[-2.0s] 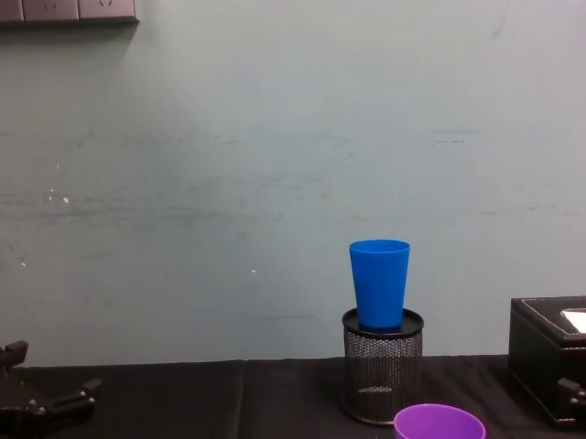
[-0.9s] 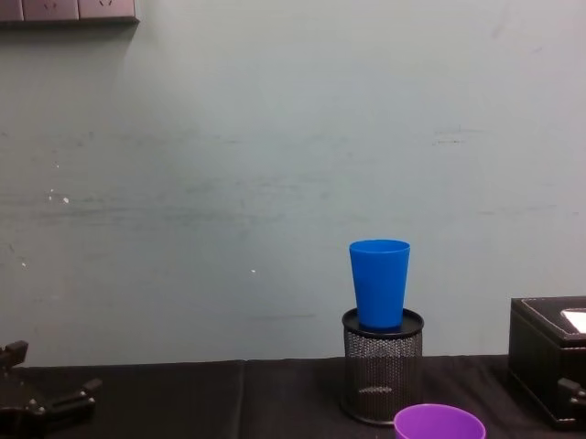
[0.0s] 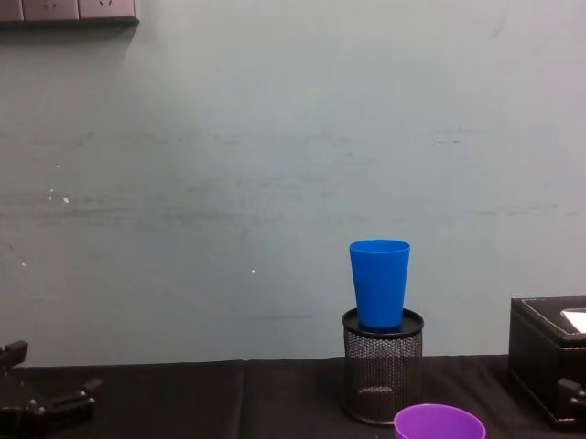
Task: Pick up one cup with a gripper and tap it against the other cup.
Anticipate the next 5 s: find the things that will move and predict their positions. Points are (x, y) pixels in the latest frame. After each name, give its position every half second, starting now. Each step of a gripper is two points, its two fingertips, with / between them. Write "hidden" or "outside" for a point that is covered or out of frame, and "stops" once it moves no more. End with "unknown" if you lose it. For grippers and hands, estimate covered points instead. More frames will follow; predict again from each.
purple plastic cup: (439, 437) (439, 437) (439, 437) (439, 437) (439, 437) (439, 437) (439, 437) (437, 437) (437, 434) (433, 392) (427, 326)
robot's right gripper: (565, 389)/outside (565, 389)/outside (558, 373)/outside outside/(562, 423) outside/(500, 435) outside/(468, 421) outside/(444, 412) outside/(441, 409) outside/(434, 414) (392, 345)/(433, 319) (377, 271)/(419, 253)

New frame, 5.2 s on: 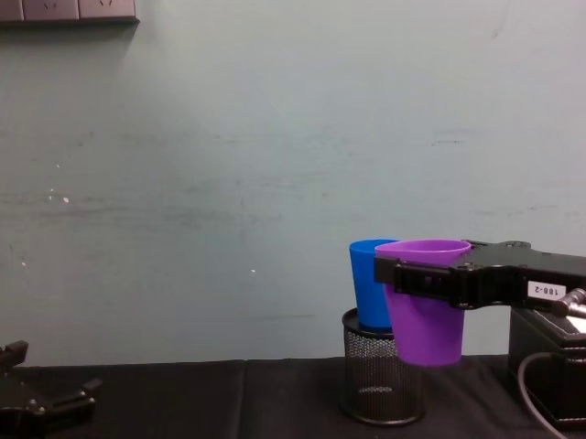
purple plastic cup: (425, 300) (425, 299) (425, 299) (425, 298) (425, 298) (425, 298) (425, 298) (422, 303) (416, 316) (409, 299) (400, 283)
robot's right gripper: (378, 268)/(420, 251) (378, 268)/(420, 251) (378, 267)/(420, 250) (378, 268)/(420, 250) (378, 268)/(420, 250) (378, 268)/(420, 250) (378, 268)/(420, 250) (378, 268)/(420, 250) (369, 288)/(411, 270) (375, 271)/(416, 261) (361, 252)/(402, 243)

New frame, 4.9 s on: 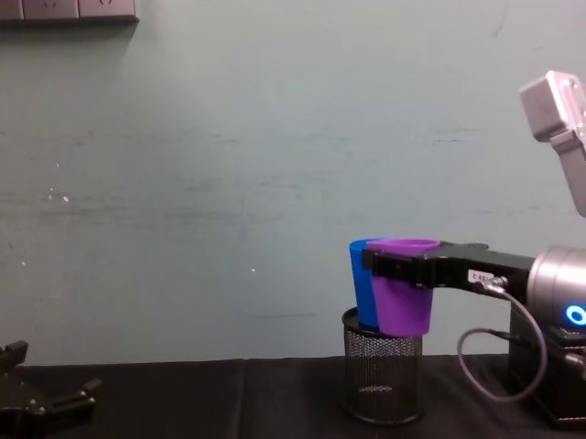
purple plastic cup: (403, 285) (390, 273) (385, 268) stops
robot's right gripper: (365, 256)/(406, 247) (355, 246)/(394, 238) (351, 242)/(390, 234) stops

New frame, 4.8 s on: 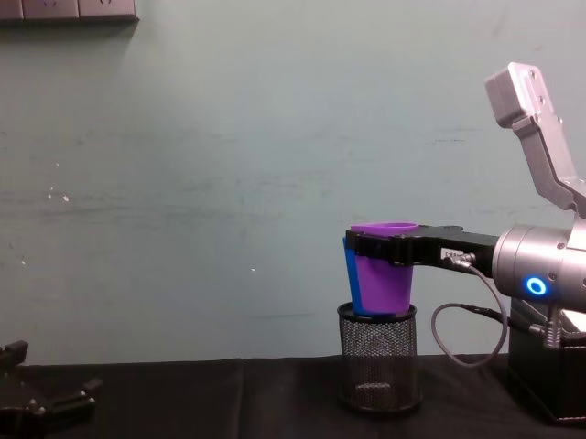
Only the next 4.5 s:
purple plastic cup: (384, 267) (384, 265) (379, 288) (410, 351) (422, 400) (421, 432) (415, 437) (415, 437) (419, 437) (420, 437)
robot's right gripper: (350, 240)/(389, 232) (349, 238)/(389, 231) (341, 258)/(383, 250) (365, 320)/(412, 302) (377, 375)/(426, 353) (375, 421)/(425, 398) outside/(419, 413) outside/(428, 406) (400, 319)/(473, 294) (488, 345)/(563, 326)

